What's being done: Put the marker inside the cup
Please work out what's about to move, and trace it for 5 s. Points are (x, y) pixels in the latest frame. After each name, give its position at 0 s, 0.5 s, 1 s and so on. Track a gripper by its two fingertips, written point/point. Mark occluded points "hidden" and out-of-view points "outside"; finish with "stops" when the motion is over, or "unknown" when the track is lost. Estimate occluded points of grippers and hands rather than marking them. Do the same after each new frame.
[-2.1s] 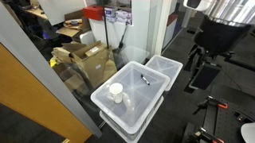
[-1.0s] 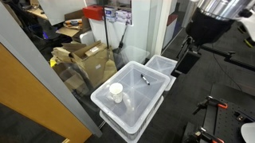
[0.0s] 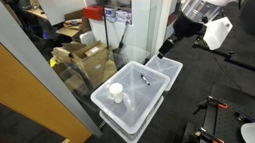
gripper: (170, 46)/(160, 56) (172, 43)/(160, 51) (172, 41)/(161, 48) (171, 44)/(160, 50) (168, 47)/(158, 53) (166, 52)/(156, 58) (165, 57)/(155, 62) (164, 60)/(154, 65) (165, 62)/(155, 66) (163, 65)/(153, 69) (159, 67)/(150, 72)

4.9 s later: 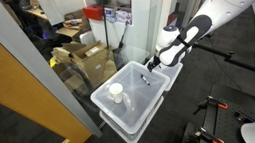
gripper: (160, 67)/(151, 71) (157, 69)/(148, 73) (155, 71)/(147, 75) (153, 73)/(145, 77) (152, 74)/(144, 78) (151, 75)/(143, 79) (150, 76)/(142, 79) (149, 76)/(142, 80) (147, 77)/(143, 79) (145, 78)/(144, 79) (145, 78)/(143, 79)

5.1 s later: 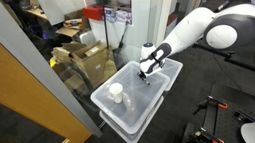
black and white marker: (145, 79) (144, 77) (144, 74) (143, 72) (142, 70) (141, 68) (140, 67) (139, 66) (138, 65) hidden hidden
gripper: (145, 78)/(143, 79) (144, 76)/(142, 77) (143, 73)/(142, 74) (143, 71)/(141, 72) (142, 67)/(141, 68) (142, 64)/(141, 65) (142, 61)/(141, 62) (142, 60)/(140, 61) (140, 58)/(139, 59) stops

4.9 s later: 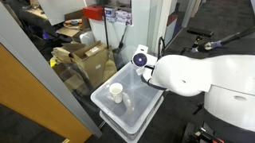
gripper: (140, 57)/(138, 58) (140, 57)/(138, 58) (137, 57)/(135, 58) (133, 56)/(131, 57) (130, 56)/(128, 57) (129, 54)/(127, 55) (128, 54)/(126, 55) (124, 55)/(122, 57) (118, 58)/(116, 60) (112, 61)/(110, 63) (108, 65)/(106, 66)

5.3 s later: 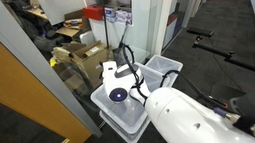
gripper: (106, 66)/(104, 68) (103, 67)/(101, 69) (103, 69)/(101, 71) (101, 72)/(100, 74) (101, 74)/(100, 76) (104, 76)/(102, 78) (106, 77)/(104, 78) (106, 77)/(105, 79) (107, 77)/(105, 79) (109, 78)/(107, 79) (110, 77)/(108, 79)

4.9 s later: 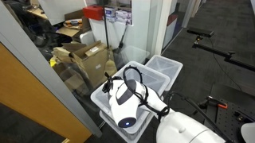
gripper: (110, 77)/(108, 79) (113, 76)/(106, 82) (115, 75)/(104, 83) (116, 72)/(106, 79) (117, 68)/(106, 76) (118, 66)/(107, 73) (119, 64)/(108, 71) (123, 62)/(111, 68) (121, 65)/(109, 71) (121, 66)/(109, 72) (118, 67)/(105, 74)

